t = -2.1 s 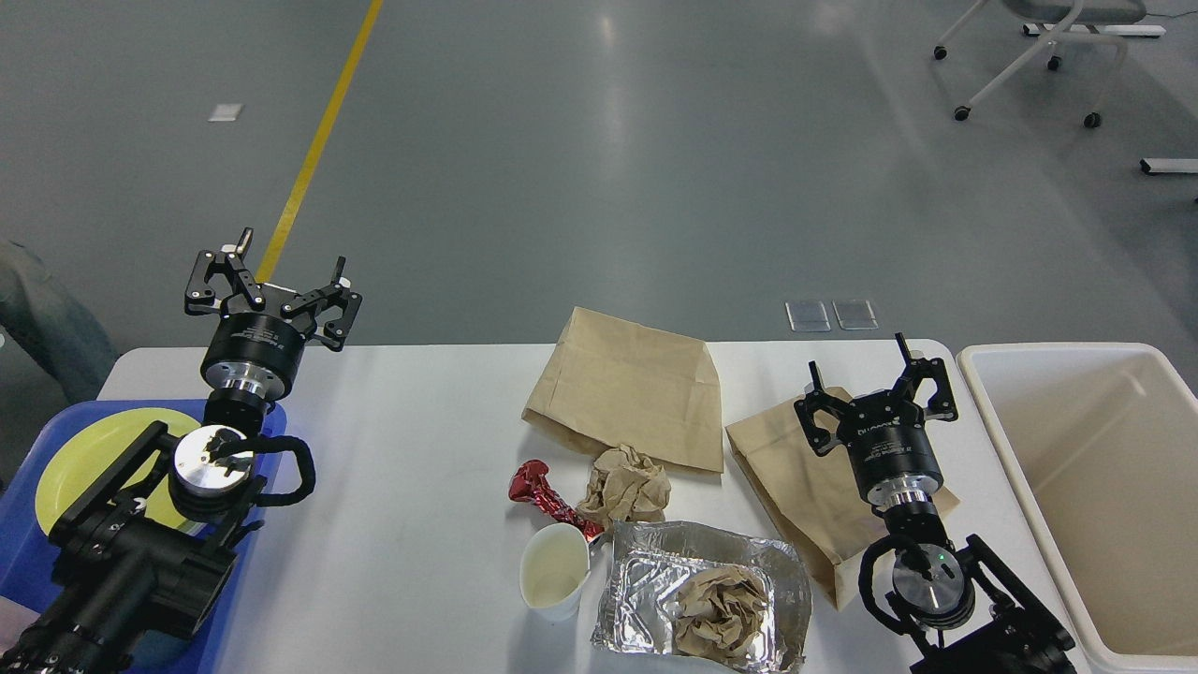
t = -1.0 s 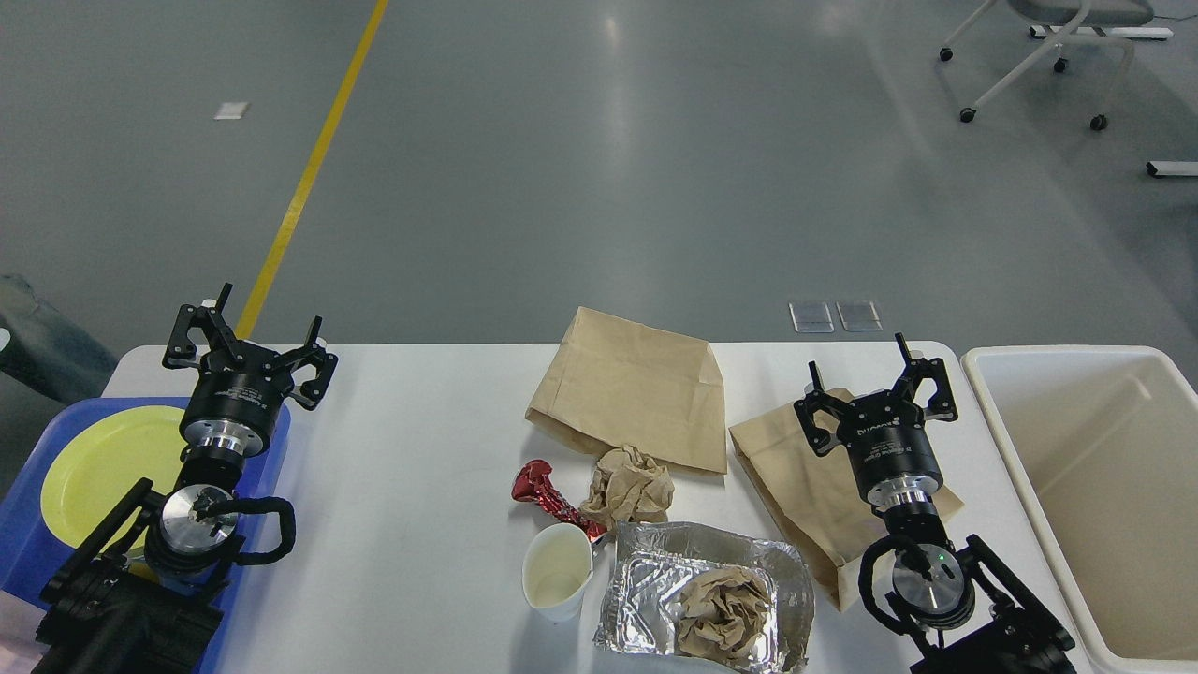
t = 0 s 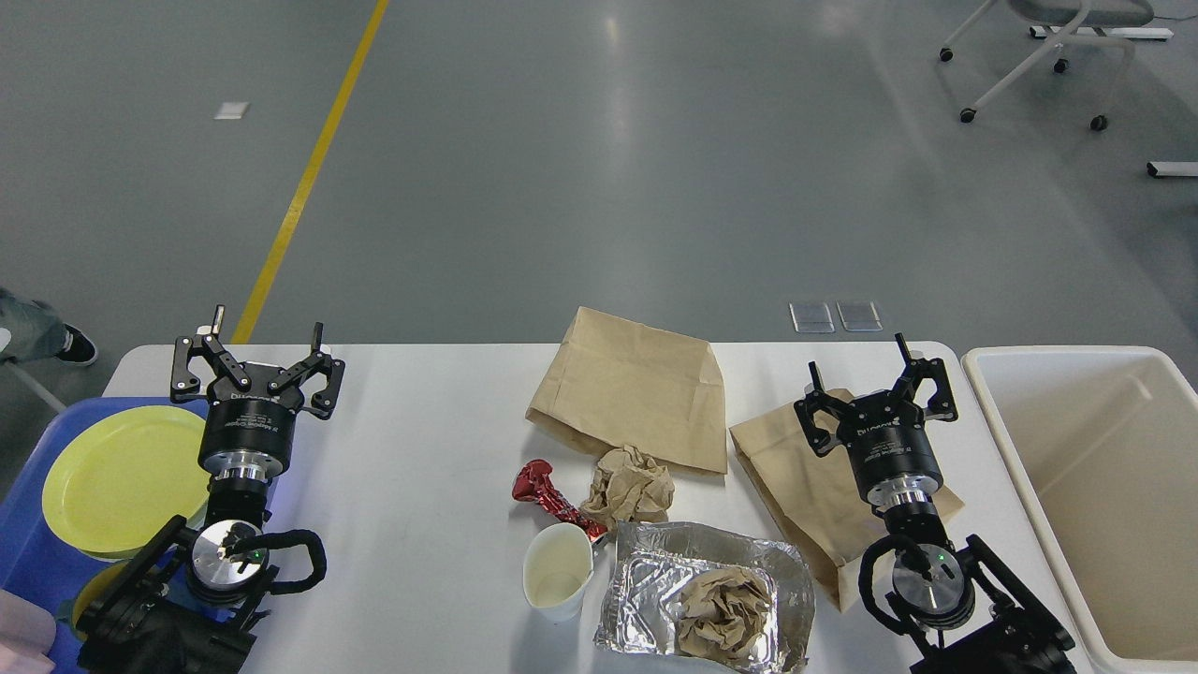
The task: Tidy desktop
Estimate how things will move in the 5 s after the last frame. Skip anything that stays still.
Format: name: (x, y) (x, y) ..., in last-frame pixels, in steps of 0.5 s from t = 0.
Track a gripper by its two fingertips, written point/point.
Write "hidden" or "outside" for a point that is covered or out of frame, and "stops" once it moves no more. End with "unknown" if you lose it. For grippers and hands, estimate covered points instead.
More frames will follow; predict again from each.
robot's right gripper: (891, 332)/(814, 358) (891, 331)/(814, 358) (891, 331)/(813, 358) (891, 331)/(814, 358) (892, 329)/(814, 355) (973, 309)/(886, 327) (983, 316)/(895, 333) (980, 340)/(894, 357) (1013, 294)/(920, 315) (992, 254)/(912, 304) (881, 187)/(859, 267)

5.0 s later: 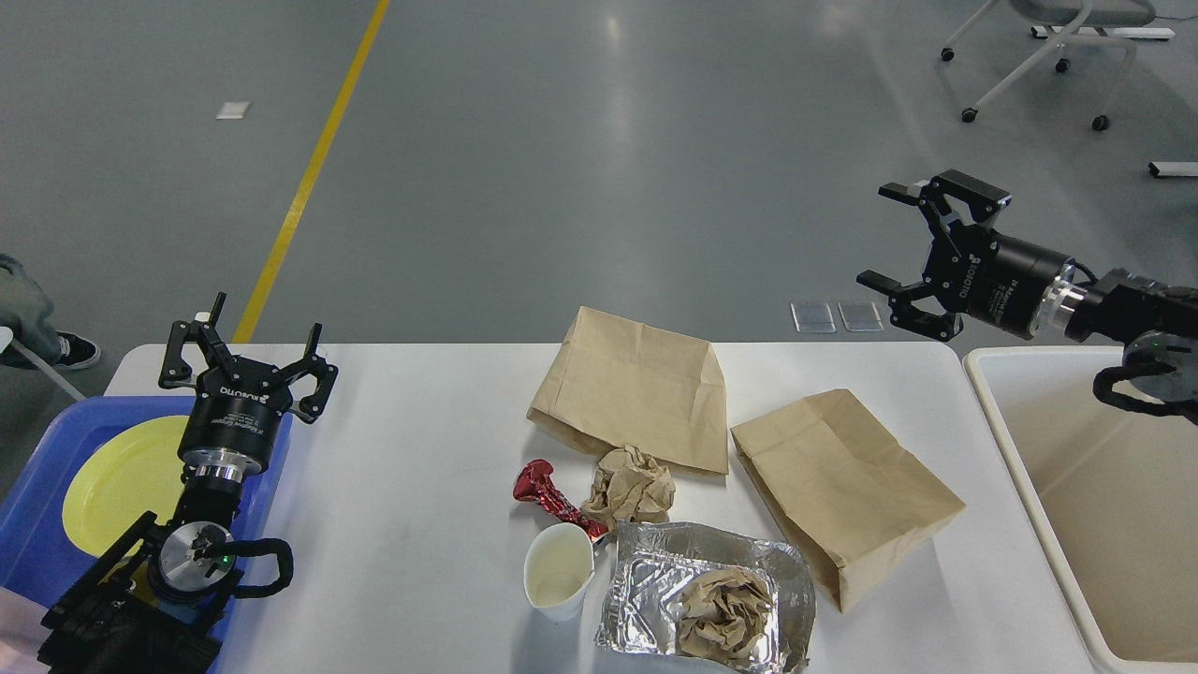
brown paper bag: (842, 491) (842, 491) (842, 491) (842, 491) (842, 491) (842, 491) (842, 491) (835, 494) (832, 498) (835, 494) (874, 454)
robot's right gripper: (878, 186)/(858, 267) (799, 210)/(859, 259) (816, 310)/(920, 304) (852, 347)/(963, 339) (876, 348)/(984, 367) (935, 396)/(1018, 451) (890, 475)/(960, 534) (875, 498)/(918, 542) (881, 526)/(881, 526) (894, 515)/(894, 515) (946, 433)/(946, 433)

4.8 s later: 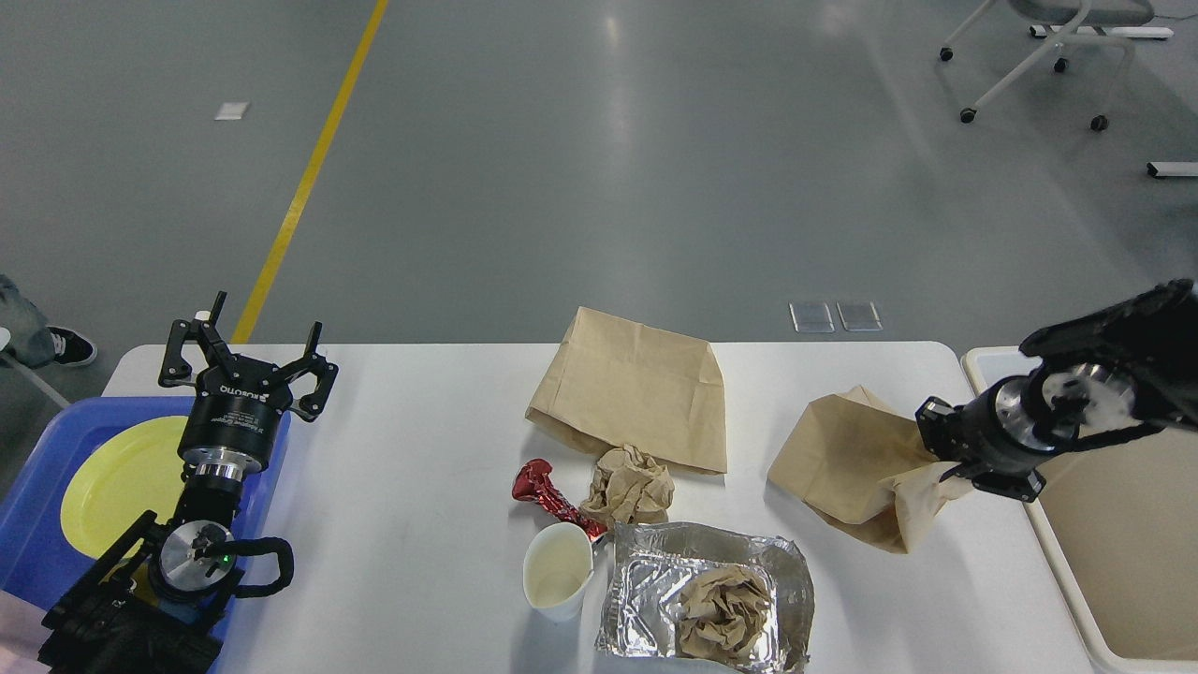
brown paper bag: (869, 468) (885, 425) (984, 347) (1124, 364) (1174, 487) (1154, 516) (1133, 541) (1113, 571) (1117, 596) stops
robot's right gripper: (939, 467)/(939, 467) (966, 387)/(966, 387) (997, 342)/(997, 342) outside outside outside (1140, 549)/outside (1168, 520)/outside (1116, 438)/(1192, 488) (1020, 335)/(1113, 353) (873, 304)/(981, 300)

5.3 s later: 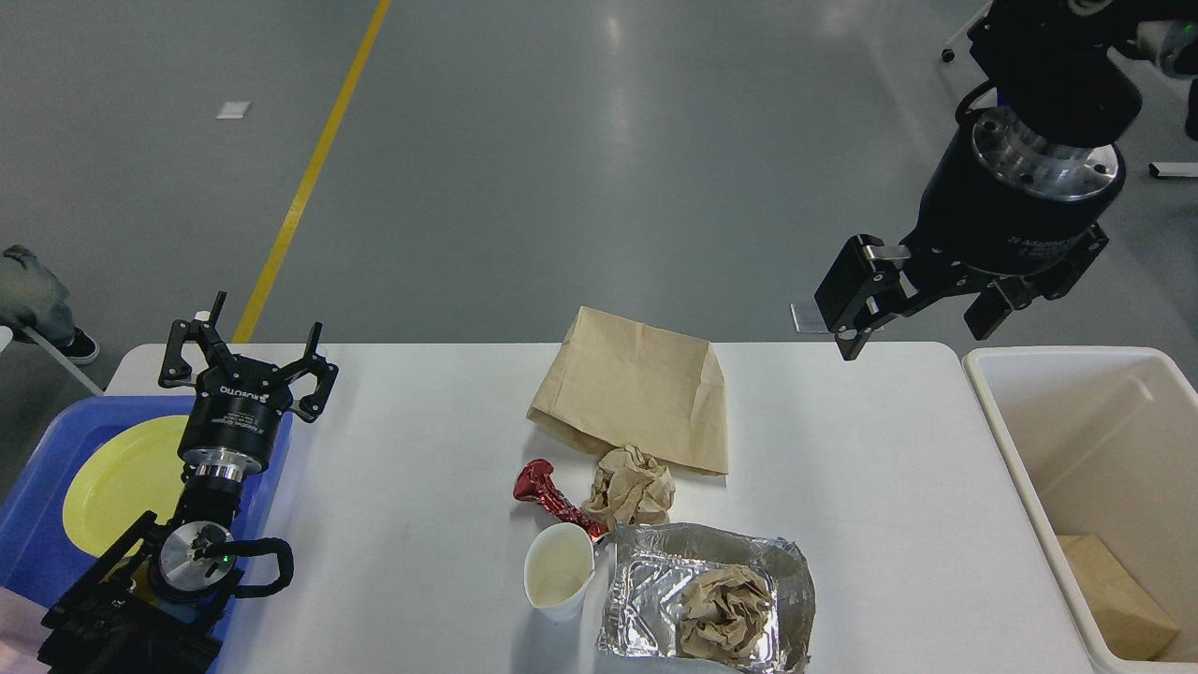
brown paper bag: (631, 391) (631, 391) (631, 391) (631, 391) (631, 391) (631, 391) (632, 392) (634, 393) (649, 389) (681, 373) (757, 364)
robot's right gripper: (845, 343)/(964, 324) (828, 361)/(946, 350) (761, 335)/(850, 352) (705, 306)/(761, 350) (719, 366)/(775, 403) (701, 402)/(754, 441) (692, 417)/(745, 456) (715, 450)/(715, 450) (723, 432)/(723, 432) (762, 409)/(762, 409) (844, 366)/(844, 366)

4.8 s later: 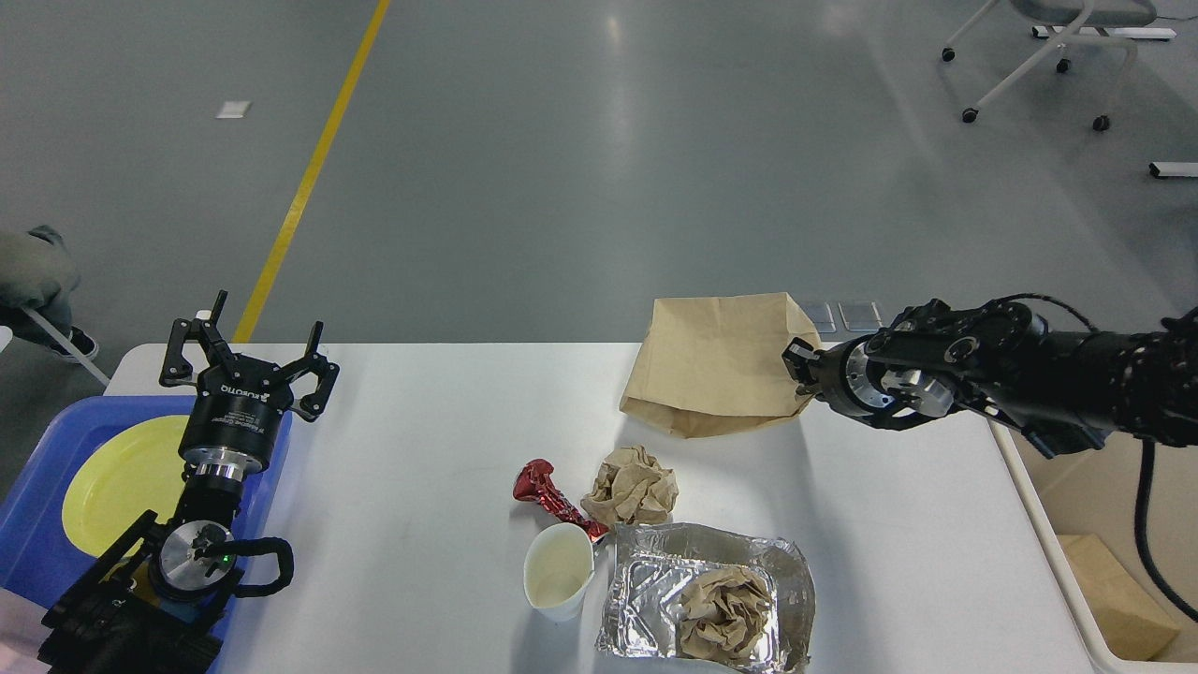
brown paper bag: (723, 365) (804, 368) (874, 378) (996, 374) (1156, 429) (1182, 515) (1179, 528) (1145, 541) (1108, 516) (1085, 524) (1074, 535)
robot's right gripper: (805, 387)/(805, 387) (893, 316)/(893, 316) (929, 287)/(929, 287) (1080, 288)/(1080, 288) outside outside (1168, 574)/(1168, 574) (1108, 555)/(1162, 596) (1128, 515)/outside (1088, 407)/(1178, 440) (946, 325)/(1048, 317)

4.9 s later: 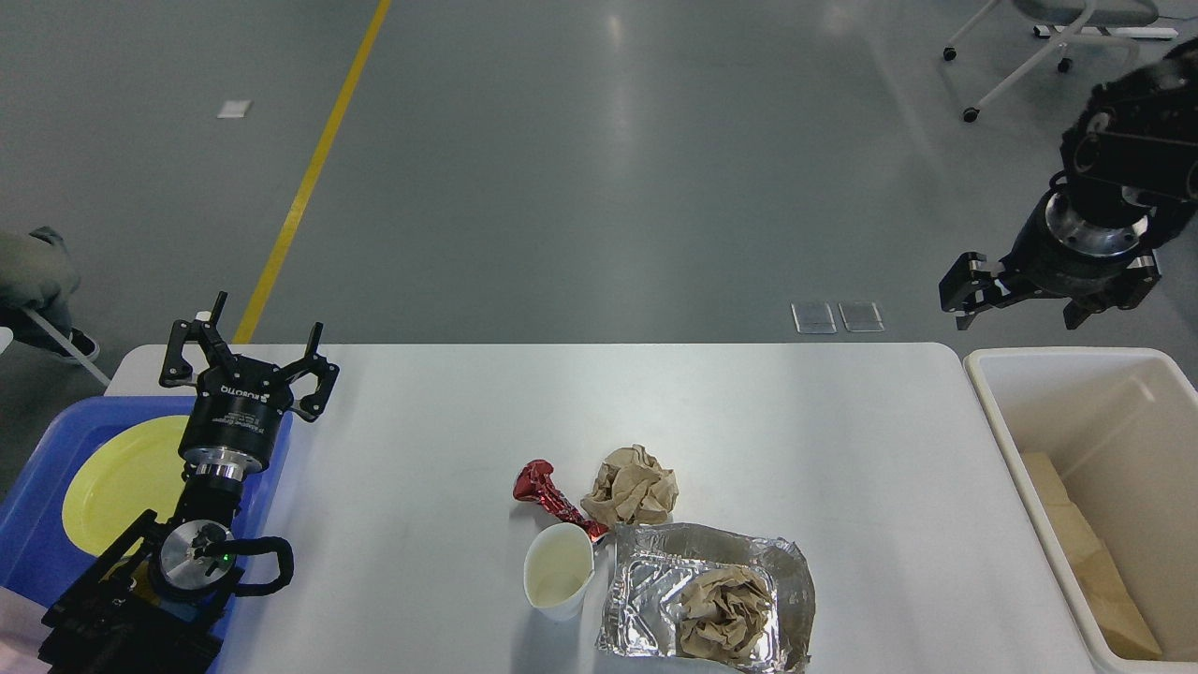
aluminium foil tray: (706, 597) (706, 597) (706, 597) (706, 597) (706, 597) (706, 597) (706, 597) (708, 597) (709, 597) (722, 588) (733, 573)
crumpled brown paper wad: (724, 612) (724, 612) (724, 612) (724, 612) (724, 612) (724, 612) (724, 612) (728, 612) (730, 612) (741, 599) (753, 588)
robot's right gripper: (964, 320)/(1064, 318) (838, 318)/(956, 315) (806, 336)/(929, 333) (802, 406)/(914, 407) (811, 494)/(908, 506) (794, 588)/(880, 601) (795, 596)/(855, 608) (798, 600)/(843, 618) (800, 603)/(812, 608) (810, 608)/(810, 608) (822, 595)/(822, 595)

